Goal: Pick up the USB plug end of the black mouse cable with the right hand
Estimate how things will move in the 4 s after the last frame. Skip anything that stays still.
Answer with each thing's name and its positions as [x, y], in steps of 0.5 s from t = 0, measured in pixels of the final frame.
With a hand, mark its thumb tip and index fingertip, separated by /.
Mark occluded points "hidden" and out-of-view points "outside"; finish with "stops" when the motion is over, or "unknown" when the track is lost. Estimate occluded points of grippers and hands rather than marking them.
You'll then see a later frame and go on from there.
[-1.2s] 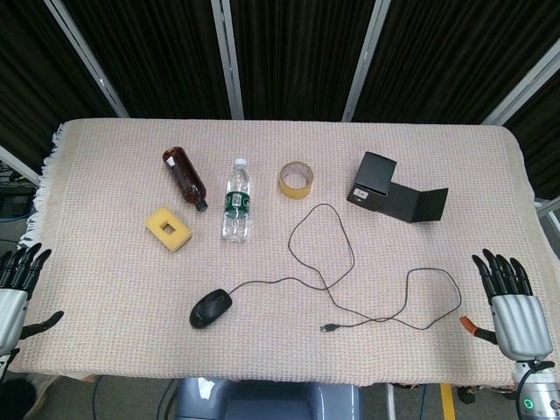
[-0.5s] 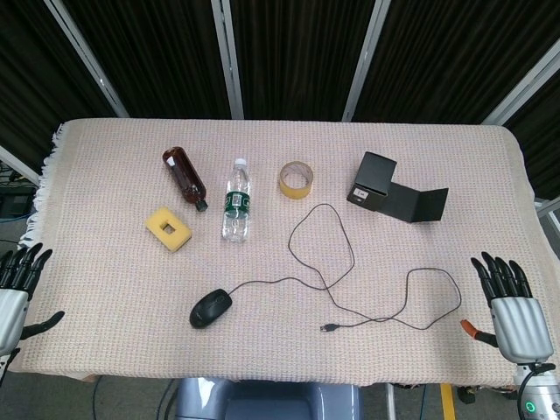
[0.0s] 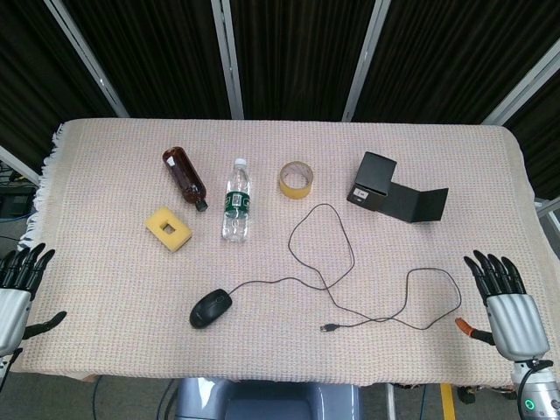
black USB plug of mouse cable: [330, 327] [330, 327] [330, 327] [330, 327] [330, 327] [330, 327] [329, 328] [326, 325] [318, 301]
right robot hand: [457, 319]/[466, 258] [407, 306]/[399, 259] [356, 320]/[348, 298] [333, 333]/[325, 316] [331, 333]/[326, 320] [331, 333]/[328, 323] [328, 332]/[326, 325] [323, 328]/[322, 323] [317, 305]/[318, 299]

